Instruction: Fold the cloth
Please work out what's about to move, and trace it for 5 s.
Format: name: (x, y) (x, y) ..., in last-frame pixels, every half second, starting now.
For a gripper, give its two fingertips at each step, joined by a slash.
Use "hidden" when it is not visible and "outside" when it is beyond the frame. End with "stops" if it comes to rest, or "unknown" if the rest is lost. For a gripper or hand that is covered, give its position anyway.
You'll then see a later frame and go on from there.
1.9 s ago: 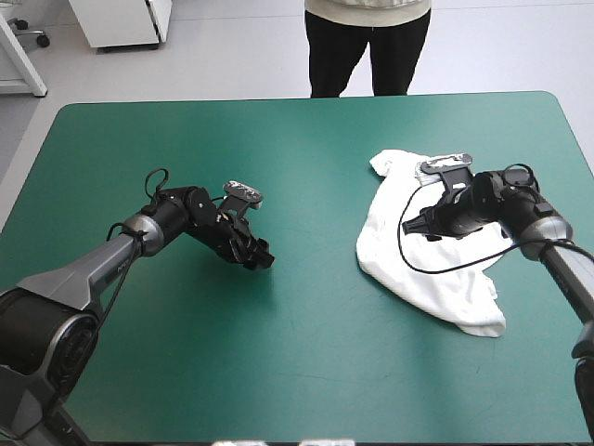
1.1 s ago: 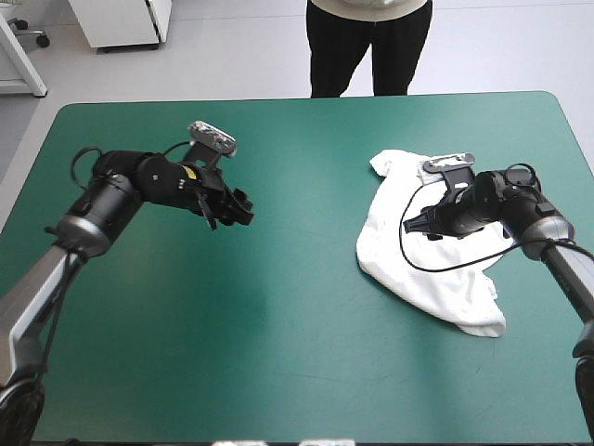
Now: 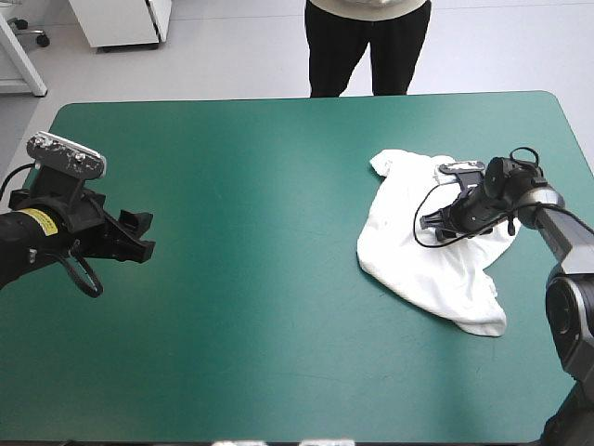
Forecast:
white T-shirt: (433, 242) (384, 254) (278, 301) (278, 299) (278, 298) (278, 298) (278, 298) (278, 298) (278, 298) (276, 292) (273, 283)
left gripper: (149, 216)/(135, 251) (142, 209)/(128, 245) (129, 201)/(114, 240) (143, 210)/(128, 243) (176, 192)/(167, 220) (204, 197)/(196, 221) (215, 212)/(209, 226) (221, 228)/(219, 232) (222, 229)/(219, 232) (213, 218)/(210, 222) (202, 205)/(199, 209)
right gripper: (436, 223)/(444, 241) (382, 250)/(385, 255) (290, 281)/(296, 289) (318, 236)/(337, 261) (388, 253)/(409, 285) (403, 259)/(424, 293) (402, 261)/(423, 295) (400, 263)/(422, 297) (377, 327)/(397, 356) (368, 329)/(383, 350) (365, 311)/(374, 325)

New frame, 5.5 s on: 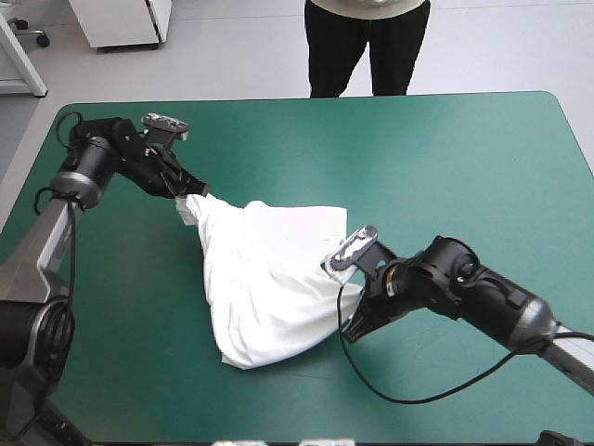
white T-shirt: (271, 274) (264, 193) (261, 195) (278, 223) (294, 218) (297, 218) stops
left gripper: (190, 191)/(187, 195) (87, 86)/(84, 93) outside outside (137, 92)/(135, 98) (180, 106)/(177, 114) (195, 116)/(190, 135) (186, 100)/(180, 127) (163, 122)/(158, 148) (171, 161)/(166, 184) (190, 176)/(185, 194)
right gripper: (361, 294)/(364, 299) (446, 111)/(450, 118) outside outside (446, 98)/(449, 104) (434, 111)/(436, 119) (431, 105)/(436, 125) (445, 83)/(452, 111) (444, 101)/(452, 131) (409, 158)/(420, 189) (388, 187)/(401, 216)

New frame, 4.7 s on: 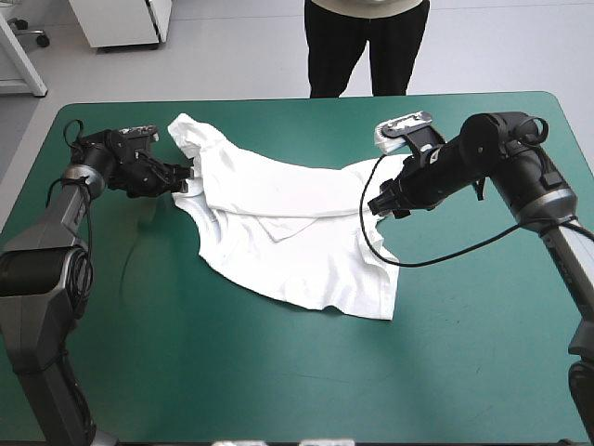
white T-shirt: (301, 220) (301, 220) (301, 220) (301, 220) (301, 219) (299, 209) (281, 181) (269, 170) (265, 173) (261, 175) (279, 206)
left gripper: (184, 170)/(179, 192) (196, 181)/(189, 195) (196, 189)/(193, 193) (196, 189)/(193, 193) (196, 189)/(193, 193) (183, 181)/(180, 185) (133, 107)/(130, 113) outside outside outside (87, 14)/(85, 21)
right gripper: (388, 187)/(401, 216) (389, 187)/(402, 217) (389, 201)/(405, 230) (373, 242)/(384, 261) (357, 283)/(363, 291) (354, 265)/(357, 270) (379, 159)/(383, 165) outside outside outside (459, 16)/(463, 23)

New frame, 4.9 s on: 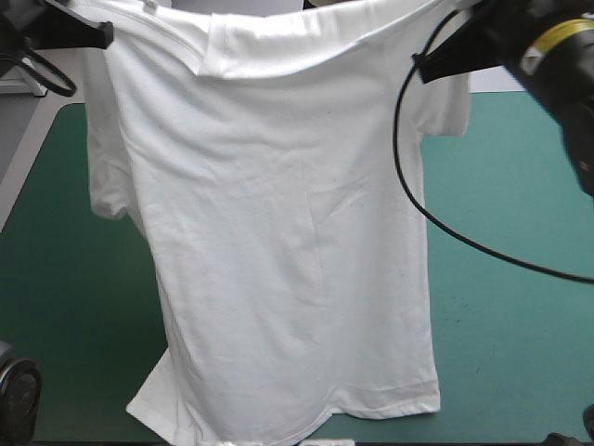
white T-shirt: (277, 204) (292, 214) (300, 228) (301, 234) (301, 240) stops
left gripper: (72, 7)/(71, 15) (162, 47)/(161, 53) (204, 102)/(202, 108) (193, 101)/(187, 117) (181, 101)/(173, 126) (167, 175)/(158, 203) (152, 266)/(143, 296) (153, 333)/(146, 361) (163, 339)/(155, 362) (167, 346)/(160, 362) (168, 353)/(163, 361)
right gripper: (463, 5)/(467, 12) (440, 73)/(442, 78) (427, 96)/(429, 101) (436, 89)/(440, 106) (446, 82)/(452, 111) (456, 143)/(462, 176) (466, 219)/(473, 255) (466, 257)/(473, 295) (466, 256)/(473, 293) (453, 265)/(462, 299) (433, 280)/(443, 310)

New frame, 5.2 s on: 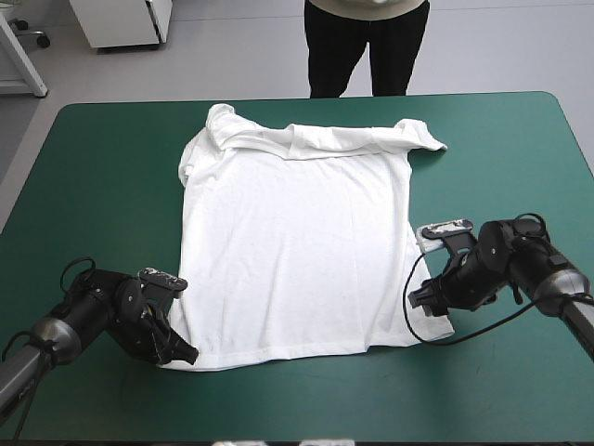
white T-shirt: (302, 241) (302, 240) (302, 240) (296, 205) (290, 162) (285, 123) (293, 106) (298, 95) (295, 110) (293, 128) (298, 154)
left gripper: (168, 355)/(164, 361) (171, 349)/(167, 355) (174, 344)/(170, 350) outside outside outside outside outside outside (173, 112)/(171, 118) (180, 182)/(177, 187)
right gripper: (426, 285)/(436, 314) (428, 302)/(435, 320) (429, 318)/(433, 326) outside outside outside outside outside outside (420, 112)/(421, 117) (423, 183)/(425, 189)

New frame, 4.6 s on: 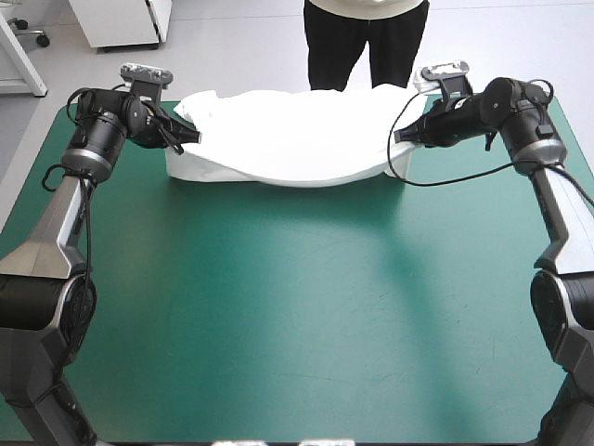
white T-shirt: (293, 137) (299, 160) (299, 188) (302, 210) (305, 231) (307, 242) stops
left gripper: (179, 137)/(176, 142) (180, 197)/(177, 202) (170, 261)/(167, 266) (161, 300)/(158, 306) (153, 339)/(150, 345) (152, 357)/(149, 362) (155, 354)/(146, 371) (169, 265)/(160, 291) (182, 212)/(174, 236) (193, 194)/(185, 216) (199, 192)/(194, 204)
right gripper: (420, 137)/(421, 142) (425, 198)/(427, 204) (437, 251)/(439, 256) (449, 298)/(451, 304) (461, 345)/(463, 351) (465, 366)/(467, 371) (466, 355)/(472, 378) (460, 279)/(467, 312) (455, 238)/(461, 272) (452, 228)/(458, 261) (450, 220)/(457, 252)

